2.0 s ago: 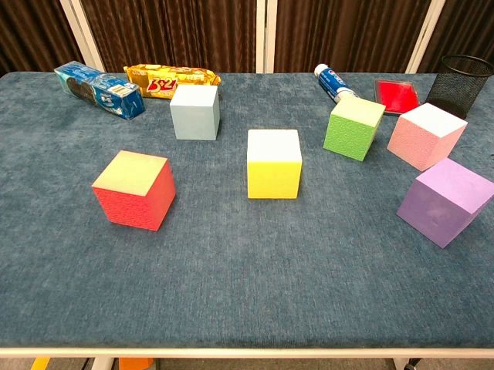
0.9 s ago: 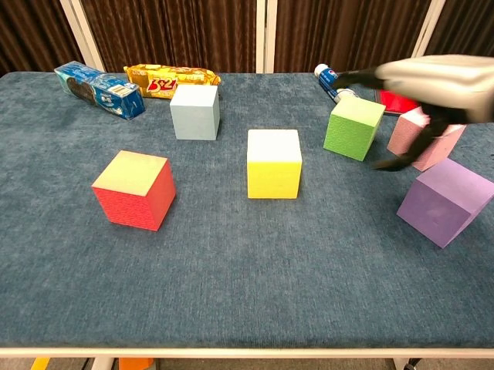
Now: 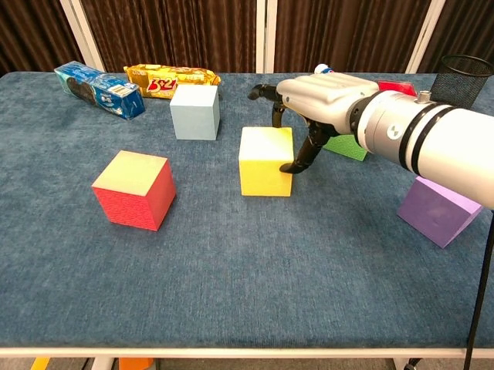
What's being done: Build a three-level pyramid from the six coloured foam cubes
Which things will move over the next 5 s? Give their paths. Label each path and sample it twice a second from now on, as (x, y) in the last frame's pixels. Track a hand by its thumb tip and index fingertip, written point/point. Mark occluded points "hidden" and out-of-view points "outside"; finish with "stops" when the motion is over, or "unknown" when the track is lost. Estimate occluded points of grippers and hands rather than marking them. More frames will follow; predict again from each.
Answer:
yellow foam cube: (266, 161) (260, 151) (259, 154) (259, 154) (259, 154) (259, 154) (259, 154) (259, 154) (259, 154) (259, 154) (255, 155)
green foam cube: (354, 127) (354, 127) (354, 127) (354, 127) (354, 127) (353, 126) (348, 123) (345, 94) (344, 127) (321, 144) (305, 146)
right robot hand: (281, 169)/(250, 97) (274, 159)/(244, 88) (280, 156)/(248, 85) (314, 130)/(286, 50) (363, 128)/(362, 54) (367, 129)/(374, 61) (350, 126)/(358, 65) (355, 101)/(349, 24) (361, 131)/(330, 58) (340, 148)/(299, 76) (322, 151)/(283, 78)

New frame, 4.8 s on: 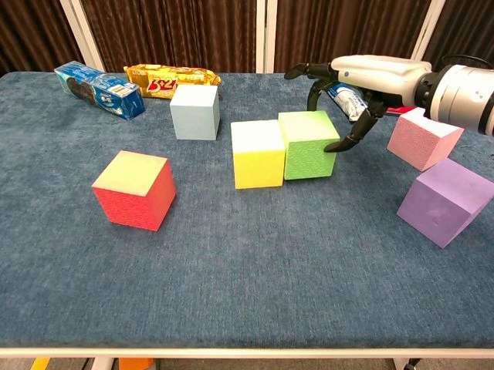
yellow foam cube: (258, 154) (249, 155) (245, 156) (245, 156) (243, 156) stops
green foam cube: (308, 145) (299, 149) (298, 149) (297, 149) (293, 152) (291, 153) stops
right robot hand: (325, 150)/(286, 77) (316, 154)/(278, 81) (315, 155)/(278, 82) (314, 156)/(278, 83) (309, 158)/(274, 86) (309, 162)/(272, 90) (319, 138)/(283, 59) (397, 41)/(390, 0) outside outside outside
left robot hand: outside outside outside outside outside outside outside outside (39, 207)/(90, 118) (79, 206)/(132, 120) (105, 207)/(154, 123)

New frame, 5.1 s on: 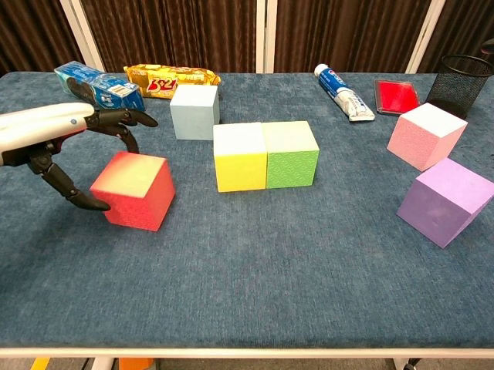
red foam cube: (134, 190) (127, 167) (138, 155) (165, 160) (171, 161) (178, 161) (183, 162) (187, 164) (189, 162) stops
left robot hand: (109, 207)/(157, 124) (111, 182)/(141, 104) (127, 166)/(140, 97) (156, 171)/(170, 103) (163, 173)/(176, 104) (169, 172)/(183, 104) (174, 173)/(188, 105) (178, 175)/(193, 107) (179, 172)/(194, 104) (182, 170)/(196, 101) (182, 169)/(195, 99)

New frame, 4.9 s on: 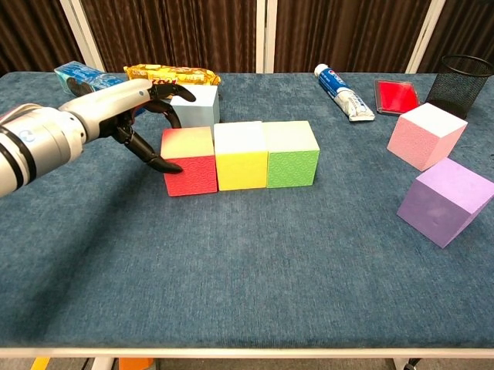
right robot hand: outside outside outside outside outside outside outside outside (468, 89)/(435, 2) (374, 137)/(334, 59) (335, 147)/(297, 78)
left robot hand: (181, 170)/(194, 99) (184, 168)/(196, 99) (183, 173)/(195, 106) (184, 174)/(197, 100) (187, 174)/(200, 95) (197, 171)/(207, 92) (197, 168)/(207, 87) (172, 154)/(181, 63) (25, 113)/(27, 18) outside outside

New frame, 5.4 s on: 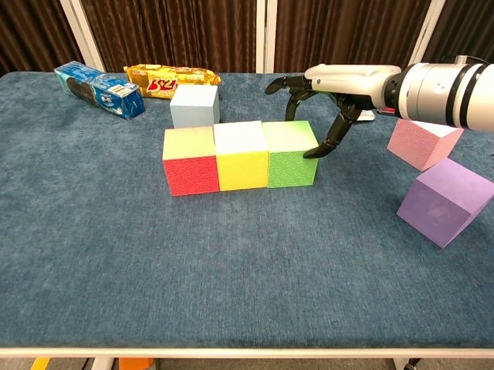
green foam cube: (291, 153) (292, 148) (291, 147) (292, 146) (297, 148) (299, 148) (299, 146) (295, 147) (291, 148) (288, 149) (287, 151)
right robot hand: (304, 156)/(267, 92) (305, 150)/(266, 88) (303, 149)/(262, 89) (305, 149)/(262, 90) (312, 151)/(265, 93) (312, 152)/(263, 93) (303, 147)/(259, 87) (299, 148)/(254, 88) (295, 150)/(249, 89) (291, 151)/(246, 90) (293, 156)/(246, 95)

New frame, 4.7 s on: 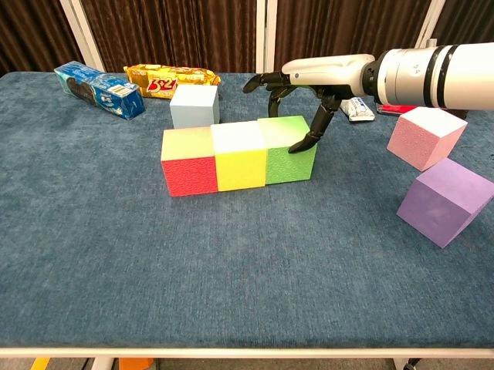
light blue foam cube: (195, 112) (195, 112) (195, 112) (195, 112) (195, 112) (195, 112) (194, 113) (192, 72) (202, 47) (216, 86) (209, 101)
right robot hand: (289, 151)/(245, 91) (296, 160)/(246, 98) (300, 131)/(254, 63) (302, 88)/(269, 13) (223, 103)/(199, 38) (205, 114)/(187, 54) (195, 114)/(183, 60) (197, 72)/(172, 23) (212, 45)/(173, 1) (229, 85)/(177, 9) (222, 100)/(169, 29)

